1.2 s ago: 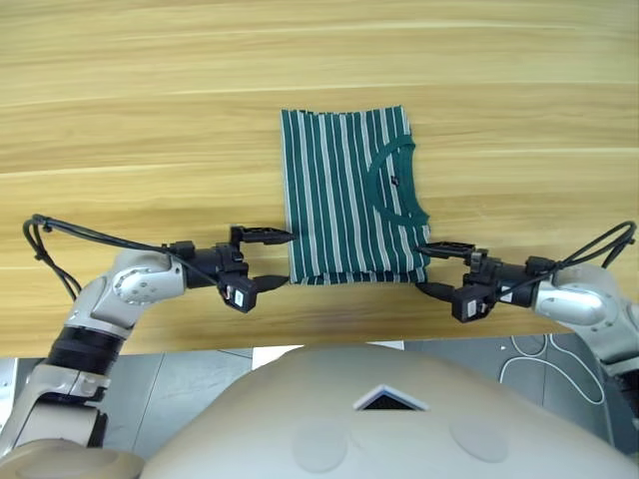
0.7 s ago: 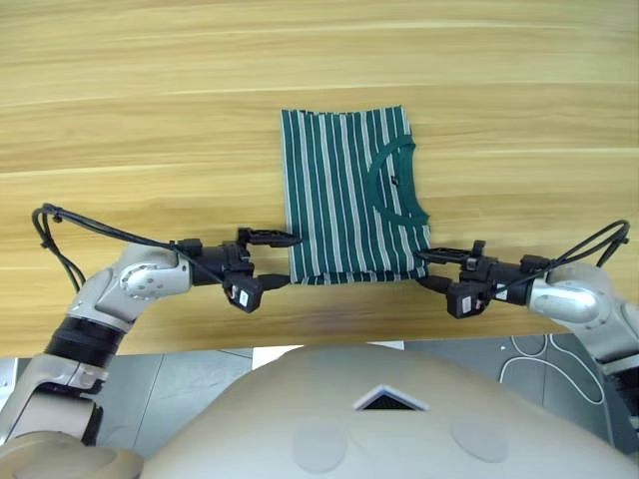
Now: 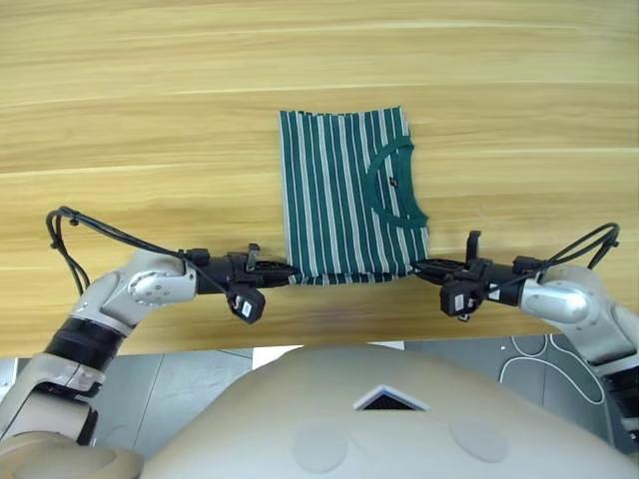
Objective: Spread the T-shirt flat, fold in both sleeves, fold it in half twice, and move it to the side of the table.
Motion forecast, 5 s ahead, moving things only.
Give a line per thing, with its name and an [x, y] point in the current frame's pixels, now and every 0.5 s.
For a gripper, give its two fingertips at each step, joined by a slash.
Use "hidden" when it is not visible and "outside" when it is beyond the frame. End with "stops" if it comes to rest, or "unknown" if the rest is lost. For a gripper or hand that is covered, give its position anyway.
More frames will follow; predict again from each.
green striped T-shirt: [351, 198] [347, 208] [349, 239] [347, 210] [344, 192] [341, 179] [342, 177] [343, 172] [345, 167] [346, 165] [402, 156]
left gripper: [301, 270]/[297, 276] [291, 282]/[287, 288] [281, 297]/[279, 302] [275, 214]/[274, 221] [276, 157]/[278, 166] [263, 123]/[276, 139] [248, 118]/[278, 149] [258, 120]/[292, 163] [264, 119]/[301, 170] [254, 109]/[295, 157] [228, 102]/[275, 136]
right gripper: [410, 264]/[413, 270] [415, 272]/[417, 278] [429, 285]/[431, 292] [422, 212]/[424, 220] [410, 164]/[411, 174] [425, 131]/[412, 152] [453, 46]/[410, 87] [391, 69]/[359, 122] [384, 66]/[352, 126] [397, 63]/[361, 125] [418, 94]/[379, 152]

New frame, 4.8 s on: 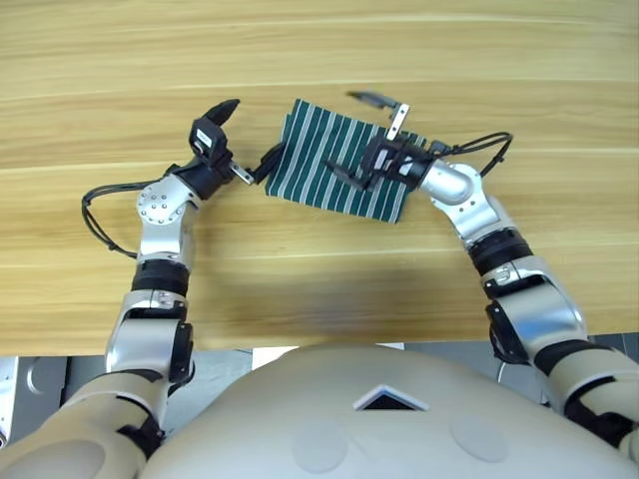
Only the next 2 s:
green striped T-shirt: [344, 164] [489, 146] [582, 137] [590, 142] [591, 142]
left gripper: [240, 100]/[286, 142] [210, 105]/[259, 129] [167, 86]/[224, 92] [141, 70]/[204, 65] [160, 98]/[216, 89]
right gripper: [347, 93]/[323, 161] [523, 95]/[465, 140] [629, 97]/[550, 128] outside [502, 53]/[454, 41]

